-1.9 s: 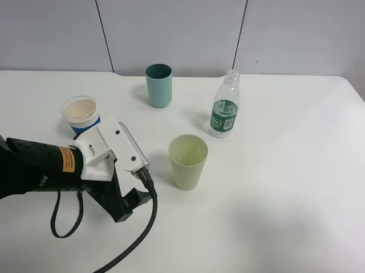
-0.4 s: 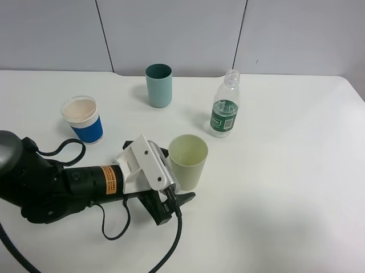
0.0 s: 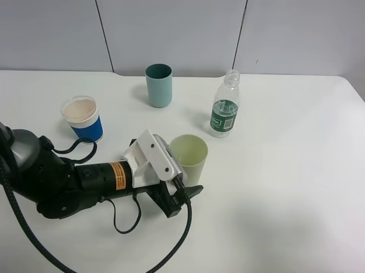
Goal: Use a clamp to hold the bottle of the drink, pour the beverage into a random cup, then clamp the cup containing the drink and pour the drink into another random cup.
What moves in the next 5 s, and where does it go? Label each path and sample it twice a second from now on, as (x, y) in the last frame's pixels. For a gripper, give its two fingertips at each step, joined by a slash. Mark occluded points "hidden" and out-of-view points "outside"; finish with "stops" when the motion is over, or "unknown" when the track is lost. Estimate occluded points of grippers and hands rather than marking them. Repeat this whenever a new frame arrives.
pale green plastic cup: (188, 161) (188, 161) (189, 162) (173, 153) (142, 144) (95, 134) (72, 124) (50, 114) (30, 104) (25, 94) (20, 85)
black two-finger gripper: (203, 187)/(176, 147) (205, 182)/(181, 149) (201, 179)/(185, 156) (188, 169)/(168, 149) (160, 158)/(136, 142) (116, 145)/(89, 134) (94, 134)/(66, 126) (73, 124)/(44, 117) (54, 114)/(25, 107) (46, 102)/(20, 93) (41, 93)/(16, 81)

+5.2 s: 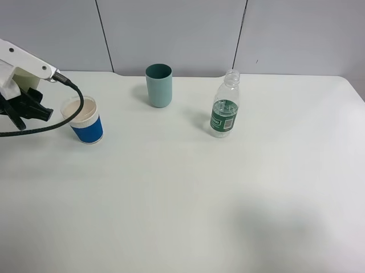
pale green plastic cup: (21, 85) (32, 85) (35, 85) (34, 81) (34, 77) (34, 74) (33, 70) (29, 62) (28, 58) (32, 52) (39, 49)
black two-finger gripper: (42, 95)/(17, 80) (54, 105)/(20, 76) (53, 109)/(17, 72) (50, 107)/(17, 67) (47, 105)/(17, 62) (44, 102)/(18, 57) (41, 100)/(16, 52) (36, 96)/(11, 45) (31, 91)/(11, 39) (26, 82)/(15, 32) (26, 73)/(24, 25)

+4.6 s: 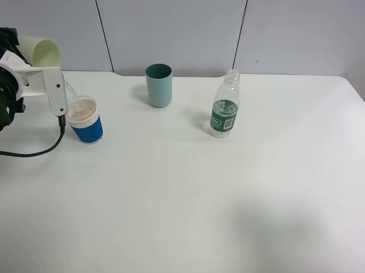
pale green plastic cup: (33, 51) (41, 49) (42, 54) (44, 48) (58, 53) (94, 84) (116, 109) (128, 129) (137, 145) (141, 153) (140, 155)
black two-finger gripper: (25, 80)/(16, 30) (26, 71)/(26, 24) (43, 85)/(25, 32) (62, 74)/(30, 43) (85, 76)/(48, 57) (119, 105)/(85, 82) (139, 129)/(109, 105) (147, 148)/(122, 124) (153, 163)/(132, 139) (155, 172)/(136, 147) (154, 173)/(135, 148)

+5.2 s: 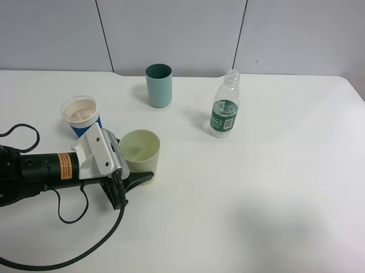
black two-finger gripper: (154, 174)/(135, 149) (156, 177)/(137, 152) (158, 179)/(132, 142) (141, 172)/(112, 131) outside outside outside outside outside outside outside

